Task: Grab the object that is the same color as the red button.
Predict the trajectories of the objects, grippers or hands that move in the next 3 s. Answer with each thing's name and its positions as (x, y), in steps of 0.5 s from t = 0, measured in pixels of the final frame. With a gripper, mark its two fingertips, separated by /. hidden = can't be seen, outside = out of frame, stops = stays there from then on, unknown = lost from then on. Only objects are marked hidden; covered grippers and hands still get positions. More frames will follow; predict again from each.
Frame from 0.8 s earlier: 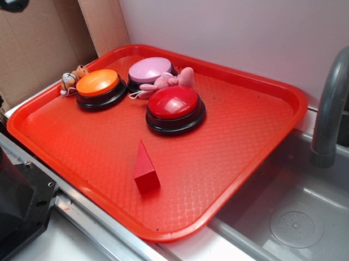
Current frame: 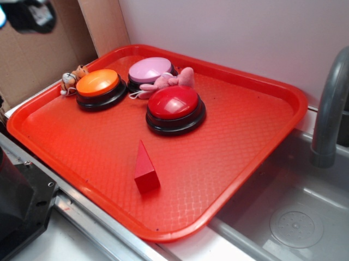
red triangular block: (146, 171) (146, 171) (146, 171) (146, 171) (141, 171) (127, 148) (97, 92)
robot's right gripper: (7, 30)/(45, 31) (65, 87)/(119, 81) (113, 137)/(164, 132) (127, 165)/(175, 164) (140, 169)/(170, 169) (136, 156)/(156, 157) (114, 89)/(133, 93)

